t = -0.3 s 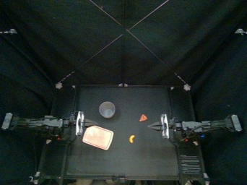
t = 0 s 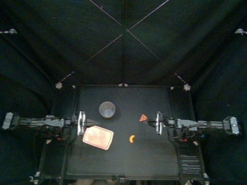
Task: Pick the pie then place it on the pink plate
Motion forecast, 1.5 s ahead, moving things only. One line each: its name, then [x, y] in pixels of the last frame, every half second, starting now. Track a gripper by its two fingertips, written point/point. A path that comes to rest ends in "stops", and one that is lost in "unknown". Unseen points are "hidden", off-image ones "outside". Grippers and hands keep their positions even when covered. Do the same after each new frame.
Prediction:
left gripper: [99, 122]/[99, 123] [101, 121]/[101, 122] [101, 120]/[101, 120] [101, 118]/[101, 119]
right gripper: [148, 124]/[147, 122] [144, 123]/[143, 114] [143, 125]/[142, 115] [142, 126]/[140, 117]

